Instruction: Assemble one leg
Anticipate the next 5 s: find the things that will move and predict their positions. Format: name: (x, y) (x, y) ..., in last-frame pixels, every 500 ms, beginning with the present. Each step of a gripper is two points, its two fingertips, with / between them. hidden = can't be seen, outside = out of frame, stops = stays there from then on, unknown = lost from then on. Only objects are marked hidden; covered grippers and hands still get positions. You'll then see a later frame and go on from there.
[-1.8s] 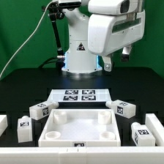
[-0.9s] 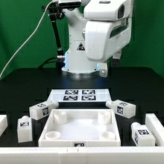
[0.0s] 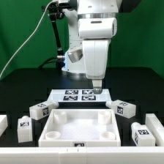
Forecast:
white square tabletop: (80, 129) (80, 129) (80, 129) (80, 130) (79, 131) (87, 131) (97, 131) (102, 132) (104, 132) stops
white table leg with markers: (143, 136) (143, 136) (143, 136) (143, 136) (143, 136) (144, 136) (146, 136) (148, 136) (150, 136) stops
gripper: (98, 92)/(99, 85) (93, 98)/(94, 89) (87, 115)/(88, 105) (87, 119)/(89, 109) (88, 114)/(88, 114) (91, 114)/(91, 113) (100, 115)/(100, 114) (107, 115)/(107, 112) (111, 98)/(118, 90) (125, 97)/(136, 90) (125, 96)/(139, 88)

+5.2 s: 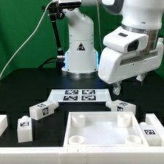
white square tabletop: (104, 132) (104, 132) (104, 132) (104, 132) (104, 131) (104, 131) (104, 130) (101, 129) stops
white table leg with markers: (122, 109) (122, 109) (122, 109) (122, 109) (122, 109) (122, 109) (122, 109) (122, 108) (122, 106) (123, 100) (124, 90)
gripper: (119, 93)/(135, 87) (115, 91)/(132, 83) (124, 99)/(140, 93) (123, 99)/(139, 93) (119, 103)/(135, 95) (119, 109)/(136, 101) (118, 109)/(134, 102) (124, 107)/(131, 104) (124, 106)/(130, 102) (124, 95)/(131, 92) (125, 92)/(132, 89)

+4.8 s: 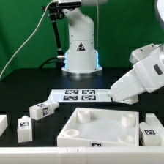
white table leg with markers: (124, 96) (124, 82) (123, 81) (121, 80) (122, 82) (129, 97) (127, 105) (126, 111) (128, 116) (132, 119) (132, 120)
gripper: (125, 92)/(132, 89) (123, 78)/(130, 75) (121, 71)/(129, 69) (118, 65)/(127, 63) (108, 73)/(119, 71) (121, 89)/(131, 86) (113, 93)/(124, 91) (116, 99)/(126, 96) (118, 105)/(128, 102) (123, 109)/(133, 107) (121, 111)/(131, 108)

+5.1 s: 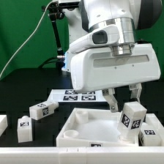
gripper: (120, 111)/(132, 108) (113, 111)/(137, 105) (121, 92)/(146, 85) (120, 92)/(148, 85) (120, 92)/(148, 85) (120, 95)/(150, 90) (119, 98)/(149, 92) (120, 112)/(149, 106) (124, 114)/(141, 109) (126, 113)/(139, 110) (121, 111)/(136, 110)

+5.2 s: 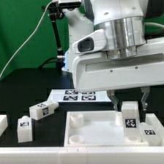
white table leg with markers: (131, 120) (129, 121) (129, 120) (129, 120) (129, 120) (129, 120) (130, 121) (134, 121) stops
gripper: (124, 111)/(139, 110) (124, 111)/(136, 112) (120, 110)/(140, 111) (113, 112)/(146, 110) (115, 114)/(148, 109) (117, 115)/(141, 109) (123, 113)/(136, 111) (126, 113)/(141, 111) (126, 112)/(138, 113) (128, 110)/(139, 113) (120, 111)/(152, 114)

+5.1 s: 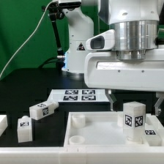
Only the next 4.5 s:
gripper: (119, 111)/(152, 113) (117, 113)/(151, 112) (119, 114)/(141, 112) (124, 113)/(138, 112) (127, 112)/(142, 113) (135, 110)/(146, 114) (131, 110)/(149, 115) (121, 111)/(152, 115) (117, 113)/(152, 113) (124, 114)/(144, 113)

